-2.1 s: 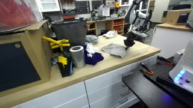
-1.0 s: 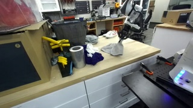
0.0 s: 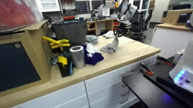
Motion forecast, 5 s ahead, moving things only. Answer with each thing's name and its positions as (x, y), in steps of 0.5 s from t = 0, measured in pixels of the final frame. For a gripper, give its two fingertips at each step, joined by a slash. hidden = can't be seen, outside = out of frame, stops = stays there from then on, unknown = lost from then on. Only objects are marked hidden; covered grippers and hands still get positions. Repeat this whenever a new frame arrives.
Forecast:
gripper: (115, 40)/(115, 40) (113, 39)/(113, 39) (113, 42)/(113, 42) (115, 40)/(112, 39) (116, 35)/(110, 33) (114, 35)/(107, 33) (121, 42)/(115, 42) (121, 43)/(121, 43) (120, 42)/(119, 42) (116, 42)/(116, 42) (115, 41)/(115, 41)

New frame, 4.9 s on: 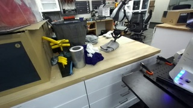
gripper: (115, 41)/(115, 41) (115, 43)/(114, 43) (114, 44)/(113, 44) (116, 43)/(116, 43) (115, 40)/(115, 40) (112, 38)/(112, 38) (117, 33)/(117, 33) (123, 28)/(123, 28) (126, 22)/(122, 22) (126, 17)/(120, 17) (125, 13)/(118, 12)

